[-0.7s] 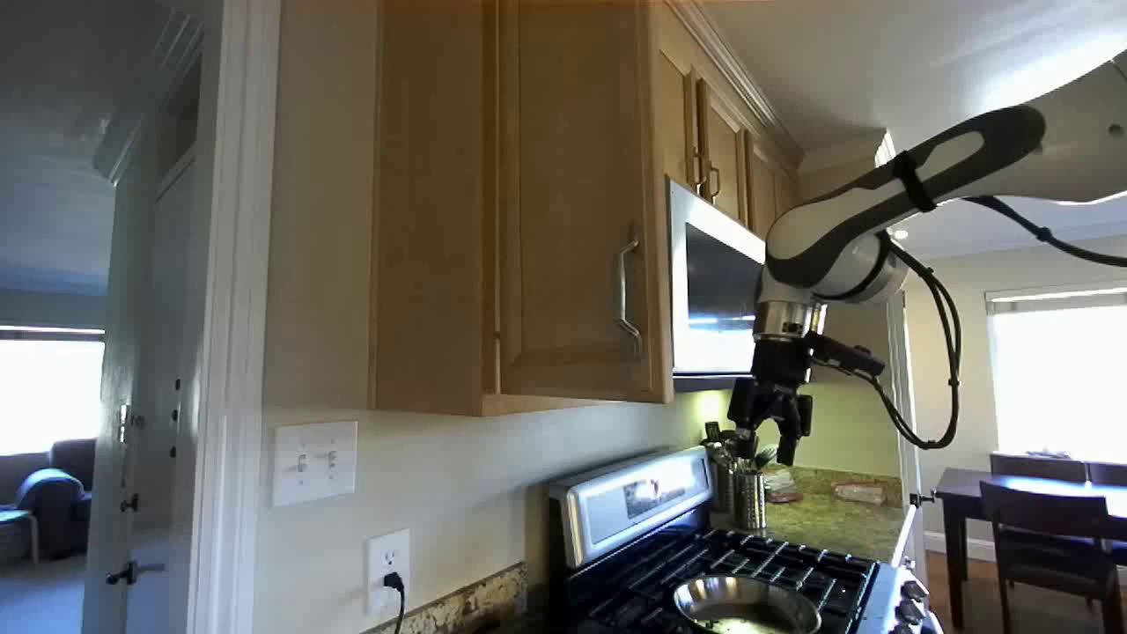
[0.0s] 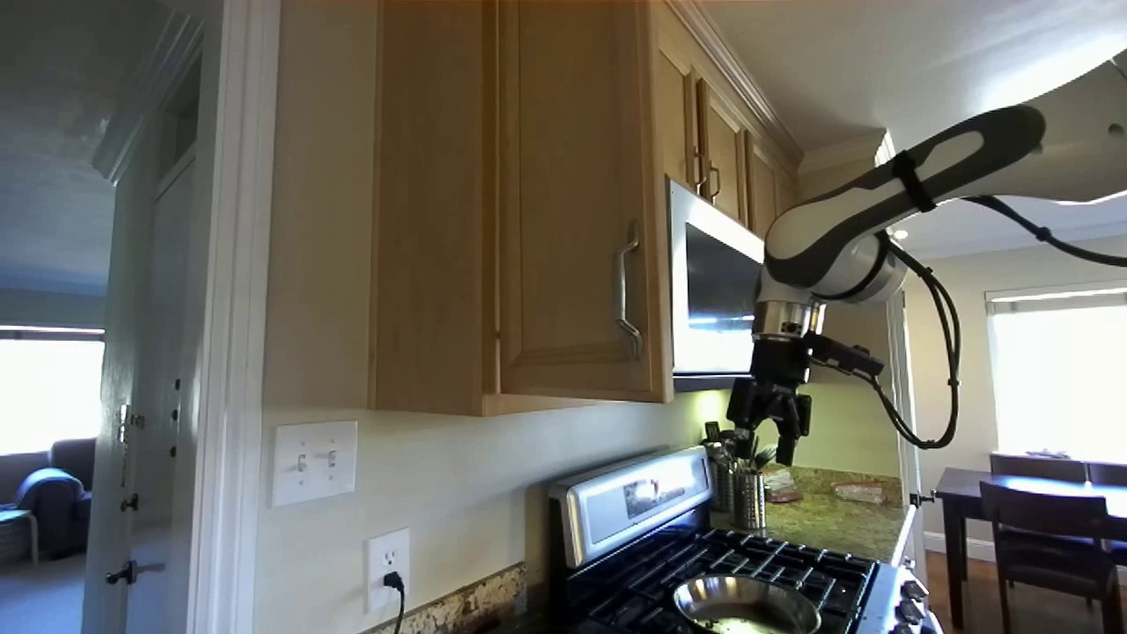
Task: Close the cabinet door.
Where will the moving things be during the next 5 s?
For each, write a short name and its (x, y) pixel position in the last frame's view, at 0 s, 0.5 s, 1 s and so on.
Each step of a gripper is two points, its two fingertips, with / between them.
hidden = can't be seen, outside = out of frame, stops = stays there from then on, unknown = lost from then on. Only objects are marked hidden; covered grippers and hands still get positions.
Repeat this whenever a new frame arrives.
gripper: (782, 464)/(744, 460) (779, 451)/(748, 449) (794, 428)/(778, 428) (787, 424)/(783, 429) (786, 424)/(782, 430) (771, 415)/(774, 423) (764, 376)/(776, 384) (745, 360)/(766, 369) (714, 335)/(730, 341) (669, 329)/(672, 335) (651, 332)/(647, 340)

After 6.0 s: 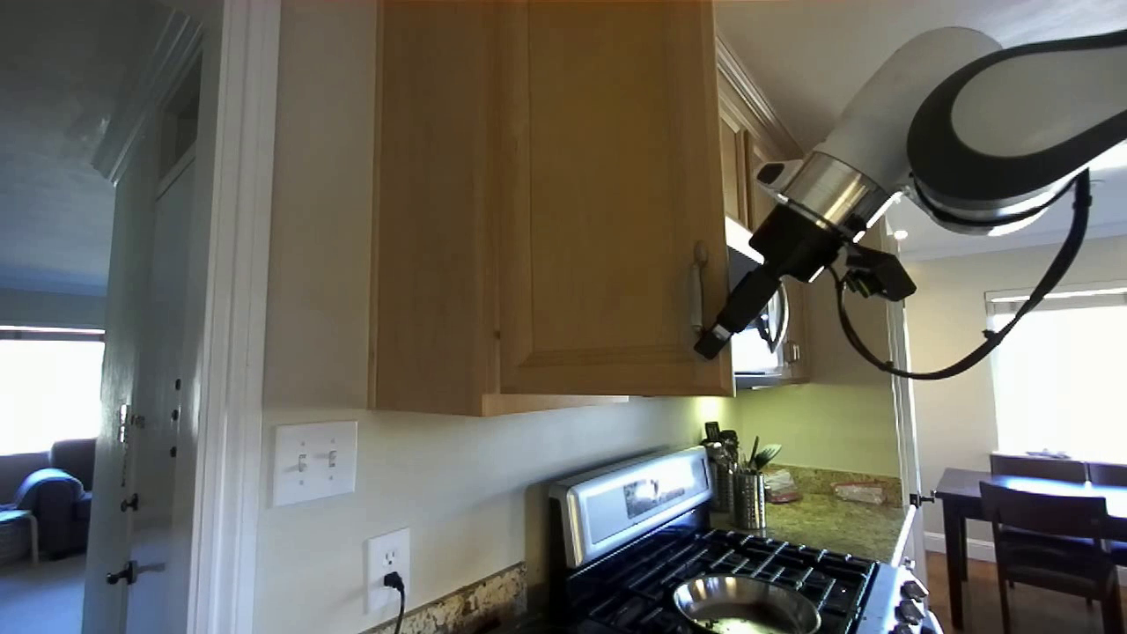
wooden cabinet door: (611, 199) (616, 197) (616, 197) (616, 197) (616, 197) (616, 197) (615, 197) (612, 197) (603, 197) (586, 197) (584, 197)
gripper: (711, 339)/(702, 355) (764, 334)/(747, 348) (802, 374)/(798, 391) (804, 405)/(818, 422) (743, 395)/(748, 403) (711, 357)/(711, 358) (723, 342)/(723, 343) (710, 340)/(709, 341) (702, 345)/(701, 346) (697, 349)/(696, 350) (684, 387)/(682, 391)

